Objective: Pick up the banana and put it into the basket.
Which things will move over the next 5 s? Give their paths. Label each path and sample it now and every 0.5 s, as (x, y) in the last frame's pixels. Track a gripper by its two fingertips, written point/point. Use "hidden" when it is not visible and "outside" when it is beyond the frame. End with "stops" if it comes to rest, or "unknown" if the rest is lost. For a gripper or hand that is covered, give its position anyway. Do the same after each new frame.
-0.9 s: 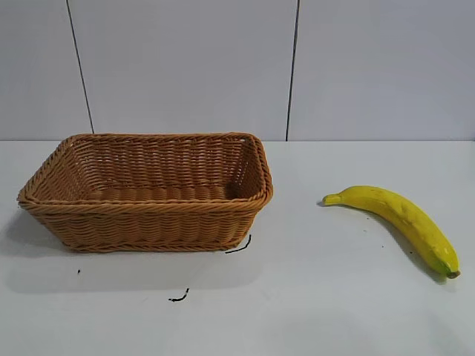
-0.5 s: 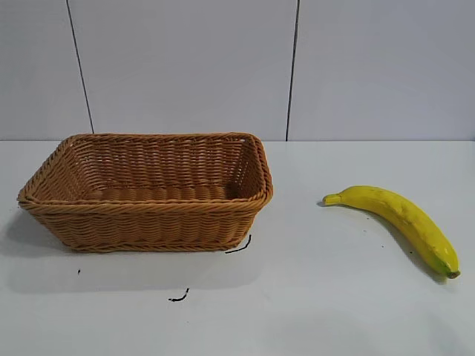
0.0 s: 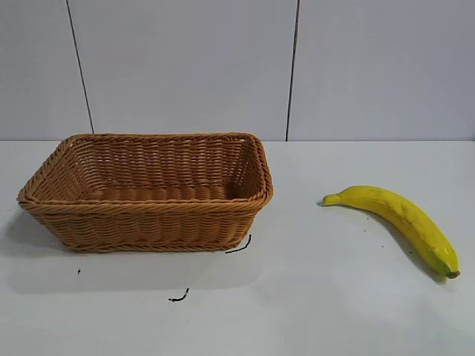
yellow banana: (402, 221) (402, 221) (402, 221) (402, 221) (402, 221) (407, 194) (399, 108) (315, 85) (193, 77) (152, 122) (147, 150)
black robot gripper: outside outside outside outside (380, 229)/(430, 220) (403, 200)/(432, 190) (397, 117)/(427, 106) (314, 95)/(341, 81) (200, 91)/(220, 75) (148, 138)/(169, 127) (140, 169)/(162, 157)

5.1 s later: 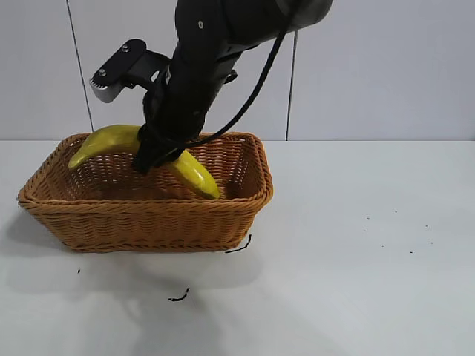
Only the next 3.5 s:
yellow banana: (147, 154) (147, 188) stops
black robot gripper: (140, 173)/(163, 161) (152, 152)/(178, 144) (208, 82)/(268, 70) (327, 81)/(390, 79) (364, 90)/(429, 92) outside outside outside

